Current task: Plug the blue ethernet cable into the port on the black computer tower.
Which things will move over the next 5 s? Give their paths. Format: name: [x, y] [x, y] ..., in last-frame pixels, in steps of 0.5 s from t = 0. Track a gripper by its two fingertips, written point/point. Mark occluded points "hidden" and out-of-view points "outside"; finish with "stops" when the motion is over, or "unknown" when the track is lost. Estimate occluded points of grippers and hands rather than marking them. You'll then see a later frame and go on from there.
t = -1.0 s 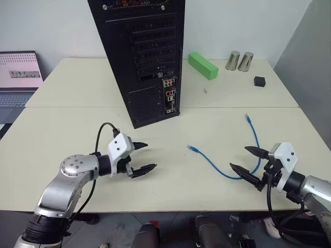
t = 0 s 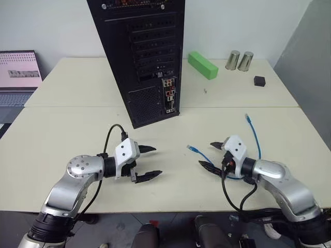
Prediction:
blue ethernet cable: [244, 177] [244, 177] [240, 176] [235, 175] [235, 175] [234, 175] [238, 175] [240, 174] [238, 174] [234, 174] [233, 175]
left gripper: [156, 149]/[162, 172] [160, 149]/[165, 173] [165, 146]/[169, 170] [171, 146]/[173, 166] [172, 151]/[173, 164] [173, 156]/[173, 161] [177, 155]/[176, 159] [182, 150]/[180, 156] [182, 145]/[179, 151] [180, 142]/[178, 151] [178, 141]/[179, 153]
right gripper: [210, 144]/[199, 161] [200, 147]/[192, 159] [191, 151]/[189, 155] [182, 154]/[182, 158] [181, 156]/[181, 159] [181, 157]/[180, 161] [190, 149]/[186, 164] [189, 146]/[182, 162] [187, 147]/[181, 157] [186, 148]/[183, 152] [186, 148]/[183, 152]

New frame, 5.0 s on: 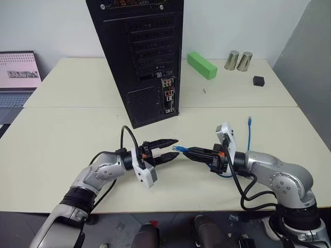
blue ethernet cable: [233, 175] [225, 167] [211, 152] [205, 144] [204, 143] [204, 142] [204, 142] [203, 142] [199, 141] [197, 140] [200, 141]
left gripper: [178, 141]/[179, 153] [153, 128]/[166, 145] [136, 125]/[160, 131] [135, 121]/[159, 128] [136, 121]/[161, 127] [137, 121]/[162, 127] [137, 121]/[162, 127] [138, 121]/[162, 127] stops
right gripper: [186, 148]/[183, 152] [184, 135]/[181, 139] [176, 113]/[173, 115] [171, 100]/[168, 102] [172, 98]/[169, 99] [172, 97]/[169, 98] [172, 96]/[168, 98] [171, 96]/[168, 97] [166, 94]/[163, 96] [164, 92]/[161, 94] [167, 88]/[161, 95]

